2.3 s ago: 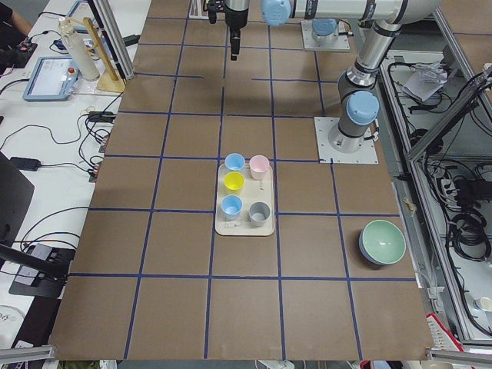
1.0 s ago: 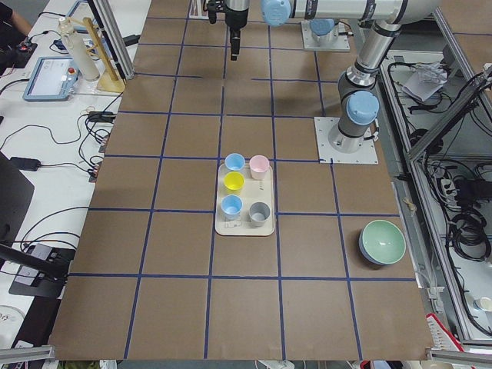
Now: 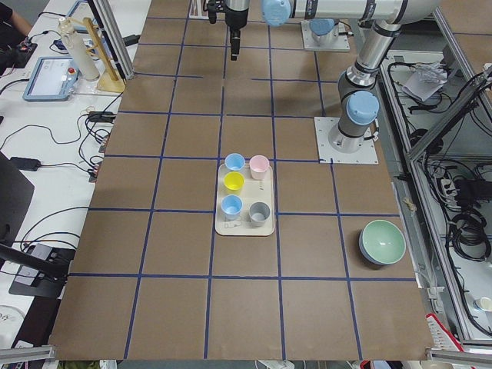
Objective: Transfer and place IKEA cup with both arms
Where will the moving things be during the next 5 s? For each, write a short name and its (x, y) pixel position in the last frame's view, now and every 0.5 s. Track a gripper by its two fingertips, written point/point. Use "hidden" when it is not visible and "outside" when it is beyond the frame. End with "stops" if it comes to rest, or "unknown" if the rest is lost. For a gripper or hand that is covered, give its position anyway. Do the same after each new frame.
robot's left gripper: (233, 61)/(232, 46) (233, 61)/(232, 46) (233, 61)/(232, 46) (233, 61)/(232, 45) (233, 60)/(232, 45) (234, 63)/(231, 45) (236, 71)/(233, 49) (234, 54)/(230, 30) (231, 24)/outside (228, 10)/outside (226, 1)/outside

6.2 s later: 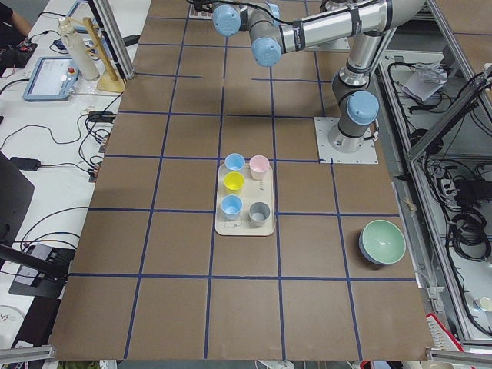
cream plastic cup: hidden hidden hidden hidden hidden (227, 77) (241, 118) (254, 154) (259, 173) (260, 179) (260, 185)
robot's left gripper: outside outside outside outside (220, 22)/(220, 20) (226, 67)/(226, 66) (243, 115)/(244, 114) (260, 149)/(261, 148) (269, 171)/(269, 171) (269, 176)/(269, 176) (266, 180)/(267, 179)

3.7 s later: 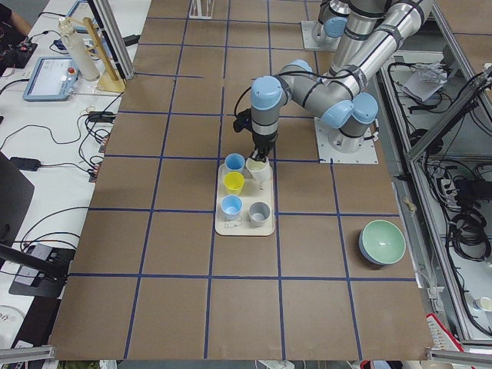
cream plastic cup: (259, 169) (260, 175) (260, 181) (261, 187) stops
robot's left gripper: (263, 160)/(264, 159) (270, 174)/(271, 174) (268, 178)/(268, 177) (266, 181)/(266, 181) (264, 182)/(264, 182) (263, 182)/(264, 182) (257, 186)/(267, 174) (253, 175)/(264, 156) (241, 131)/(249, 112) (240, 85)/(243, 68) (241, 63)/(241, 47)

